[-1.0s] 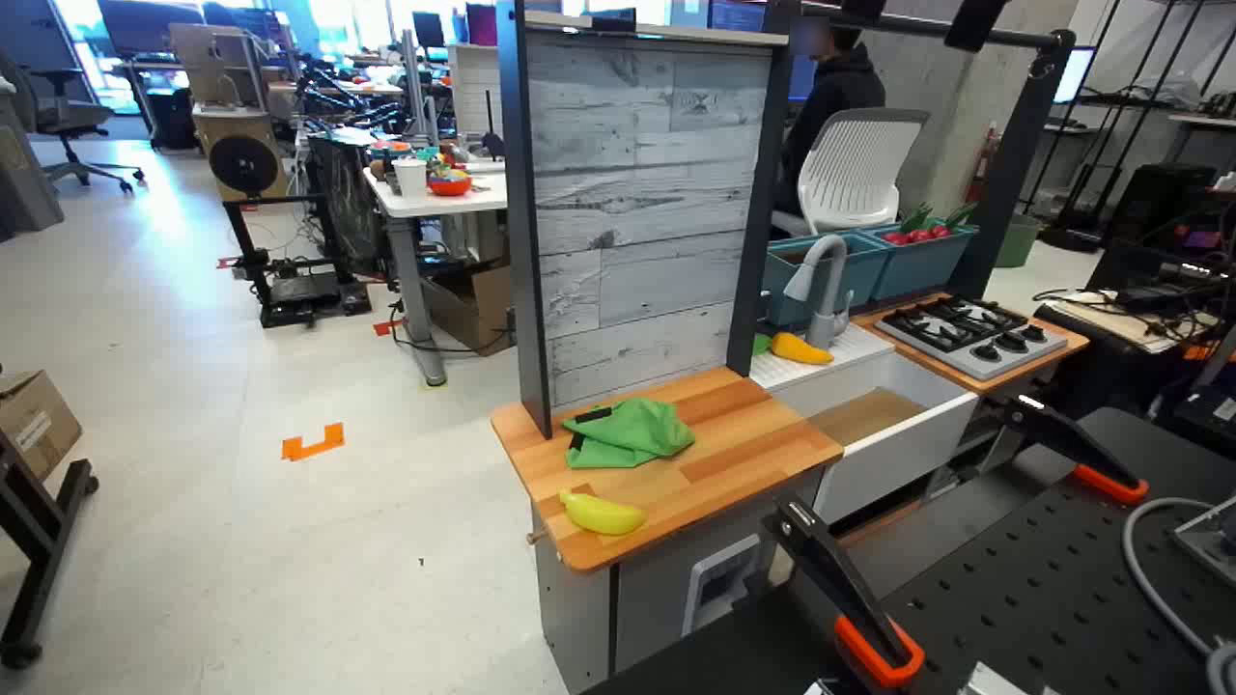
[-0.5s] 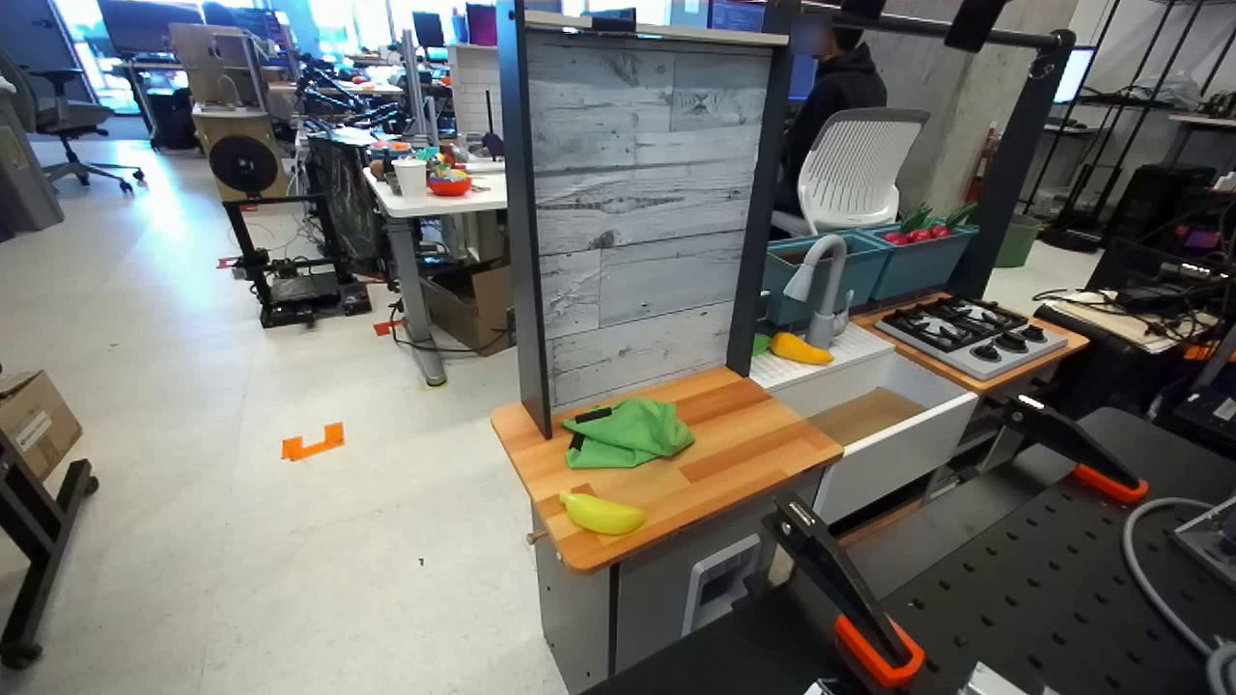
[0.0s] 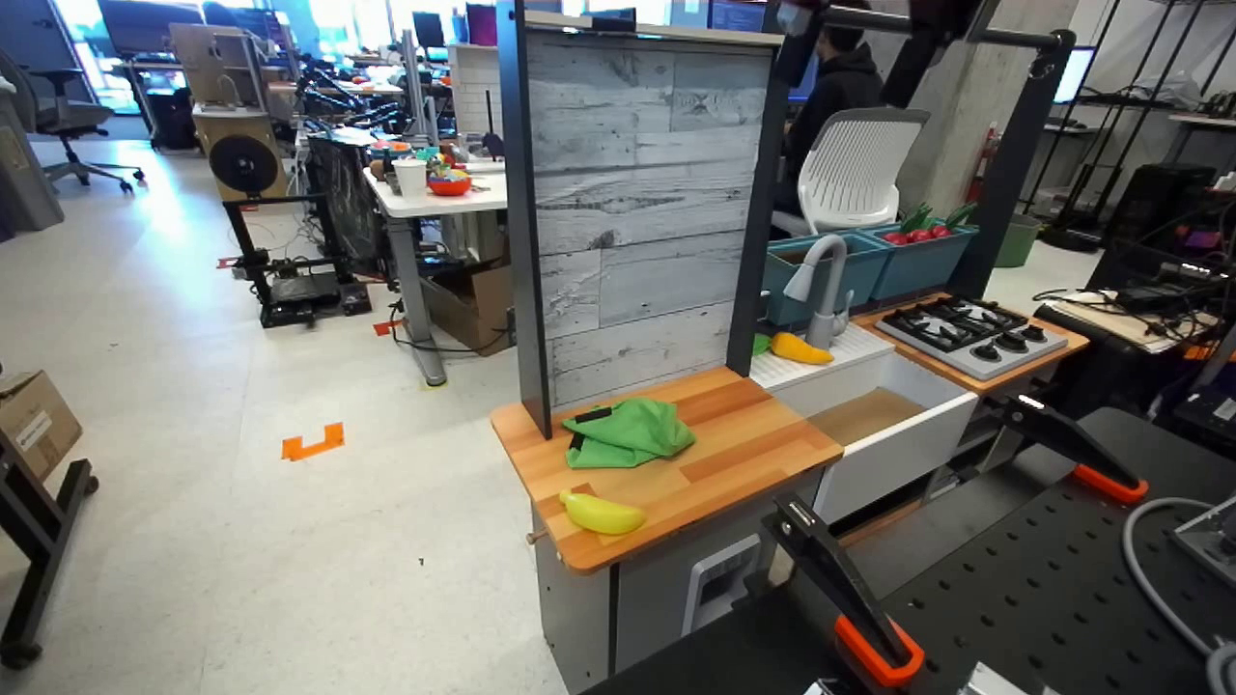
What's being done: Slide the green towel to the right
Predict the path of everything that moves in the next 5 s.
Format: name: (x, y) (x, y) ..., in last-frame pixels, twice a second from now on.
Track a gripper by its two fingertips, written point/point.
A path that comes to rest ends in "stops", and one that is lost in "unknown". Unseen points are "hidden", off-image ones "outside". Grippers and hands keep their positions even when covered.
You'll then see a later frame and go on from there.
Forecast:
green towel: (628, 434) (628, 434) (628, 434) (628, 434) (628, 434) (632, 434) (643, 430) (678, 417) (719, 407) (727, 406) (729, 404)
gripper: (890, 100)/(792, 82) (779, 235)/(693, 234) (713, 323)/(638, 329) (677, 378)/(608, 388) (665, 410)/(601, 421) (661, 436)/(601, 447) (669, 442)/(611, 452) (705, 432)/(648, 437) (744, 426)/(689, 423) (750, 425)/(695, 421) (760, 409)/(704, 404)

